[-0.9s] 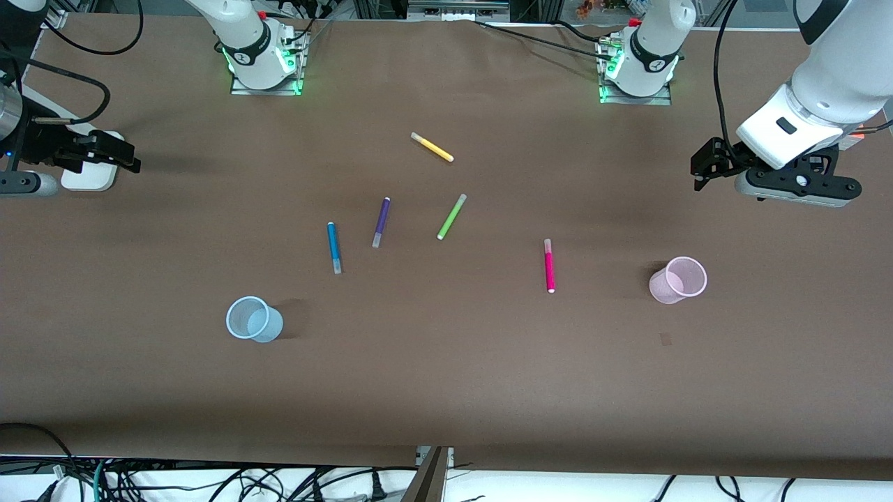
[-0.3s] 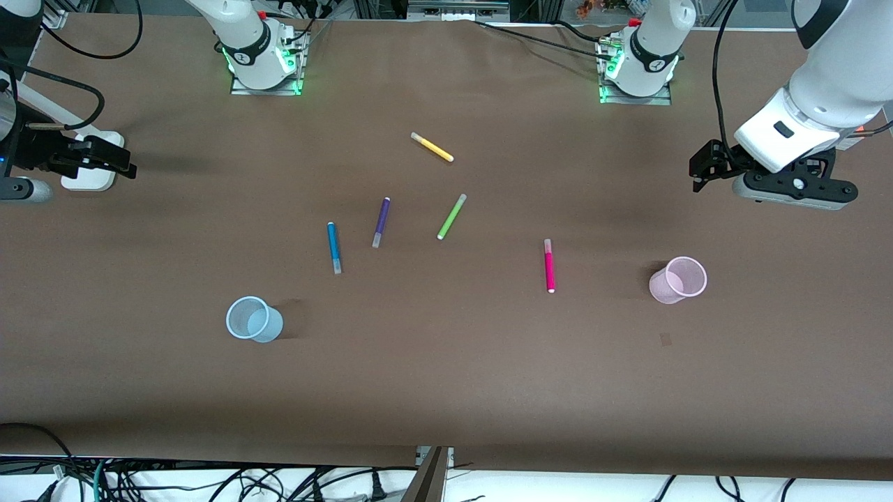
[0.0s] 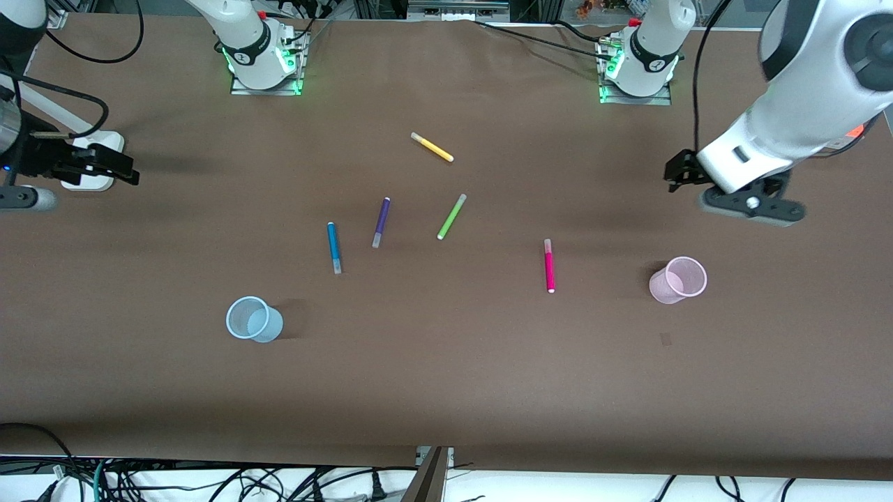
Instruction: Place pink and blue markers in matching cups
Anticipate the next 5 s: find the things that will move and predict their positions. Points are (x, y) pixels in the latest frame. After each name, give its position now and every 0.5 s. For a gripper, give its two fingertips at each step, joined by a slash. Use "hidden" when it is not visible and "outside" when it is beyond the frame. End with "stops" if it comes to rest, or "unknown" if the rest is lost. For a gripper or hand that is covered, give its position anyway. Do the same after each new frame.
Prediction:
blue marker: (333, 247) (333, 247) (333, 247) (333, 247) (333, 247) (333, 247) hidden hidden hidden (240, 315) (249, 317)
pink marker: (548, 265) (548, 265) (548, 265) (548, 265) (548, 265) (545, 268) (578, 265) (647, 262) (693, 267) (688, 277) (688, 276)
robot's left gripper: (674, 187)/(727, 197) (606, 217)/(650, 229) (554, 243)/(592, 254) (531, 238)/(566, 249) (536, 241)/(559, 247) (544, 245)/(550, 247) (577, 239)/(584, 241) (673, 217)/(680, 221) (739, 230)/(745, 235) (723, 237)/(728, 242) (709, 232)/(728, 251)
robot's right gripper: (82, 180)/(135, 180) (191, 239)/(239, 231) (273, 274)/(313, 262) (302, 282)/(339, 270) (319, 278)/(354, 265) (328, 274)/(345, 268) (338, 278)/(344, 275) (322, 295)/(329, 290) (272, 319)/(277, 311) (244, 321)/(246, 313) (260, 320)/(262, 312)

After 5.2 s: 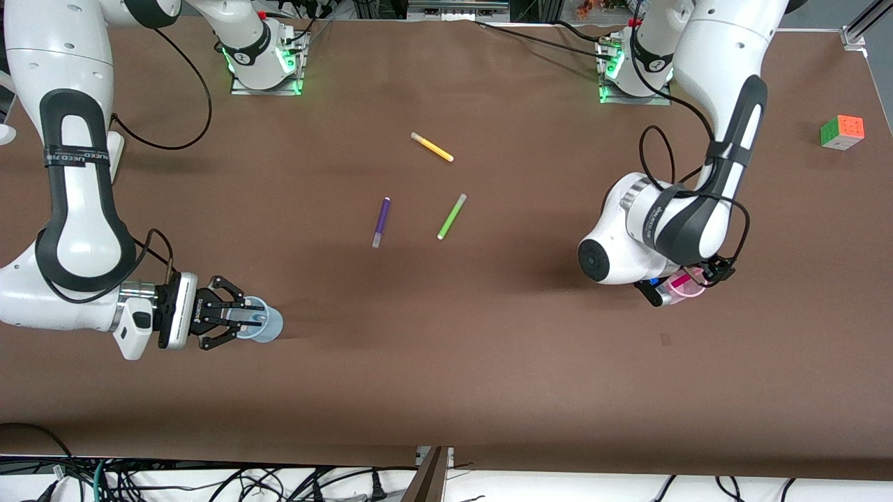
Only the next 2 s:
robot's left gripper: (703, 231)/(732, 259) (686, 215)/(727, 243) (681, 201)/(730, 226) (726, 193)/(784, 203) (728, 164)/(785, 168)
robot's right gripper: (260, 323)/(262, 310) (235, 333)/(251, 293) (217, 300)/(250, 276) (190, 258)/(235, 248) (137, 204)/(188, 197)

